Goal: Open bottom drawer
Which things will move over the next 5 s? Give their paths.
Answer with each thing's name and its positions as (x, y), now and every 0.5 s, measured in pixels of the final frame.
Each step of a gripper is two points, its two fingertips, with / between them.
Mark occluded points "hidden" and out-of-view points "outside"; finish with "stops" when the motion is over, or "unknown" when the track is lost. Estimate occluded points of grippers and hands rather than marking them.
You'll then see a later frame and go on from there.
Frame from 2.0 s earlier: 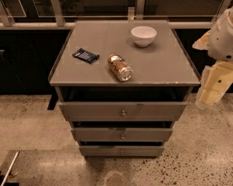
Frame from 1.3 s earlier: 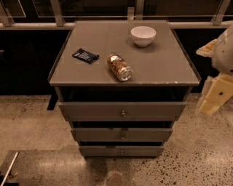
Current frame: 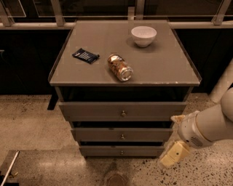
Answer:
robot gripper with yellow fingers: (161, 167)/(171, 118) (159, 156)/(167, 126) (160, 142)/(161, 137) (159, 149)/(161, 145) (158, 157)/(160, 153) (150, 170)/(152, 165) (144, 175)/(146, 171) (146, 175)/(148, 171) (148, 174)/(150, 170) stops

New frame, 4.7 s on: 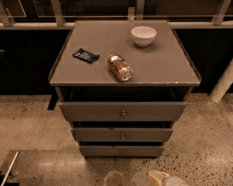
robot gripper with yellow fingers: (148, 174)/(150, 171) (148, 174)/(150, 171) (145, 170)/(147, 168) (141, 167)/(143, 164) (141, 165)/(142, 163) (140, 161)/(141, 159) (140, 157)/(142, 154) (141, 155)/(142, 153) (142, 152)/(144, 149) (144, 149)/(145, 147) (146, 147)/(147, 145)

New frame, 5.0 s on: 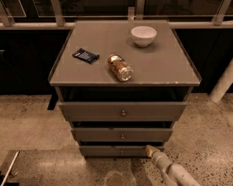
gray drawer with metal knob: (122, 145) (122, 145) (122, 145) (122, 145) (122, 145) (122, 145) (122, 146) (122, 147) (122, 149) (122, 151) (122, 154)
robot gripper with yellow fingers: (146, 147)/(147, 145) (145, 146)/(146, 144) (144, 144)/(146, 142) (144, 144)/(146, 142) (144, 145)/(146, 142) (144, 145)/(146, 143) (144, 146)/(146, 143) (144, 147)/(145, 144) (143, 148)/(145, 146) (142, 151)/(143, 149) (139, 157)/(140, 154)

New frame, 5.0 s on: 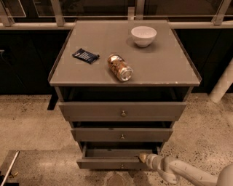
gray drawer with metal knob: (122, 154) (122, 154) (122, 154) (122, 156) (122, 160) (122, 163) (122, 165) stops
robot gripper with yellow fingers: (139, 157)/(140, 154) (139, 156)/(140, 154) (138, 155)/(139, 153) (138, 157)/(139, 155) (140, 163)/(141, 161) (140, 169)/(141, 167) (141, 171)/(141, 169) (141, 172)/(142, 169) (145, 169)/(146, 166) (149, 167)/(150, 164) (150, 167)/(151, 164)

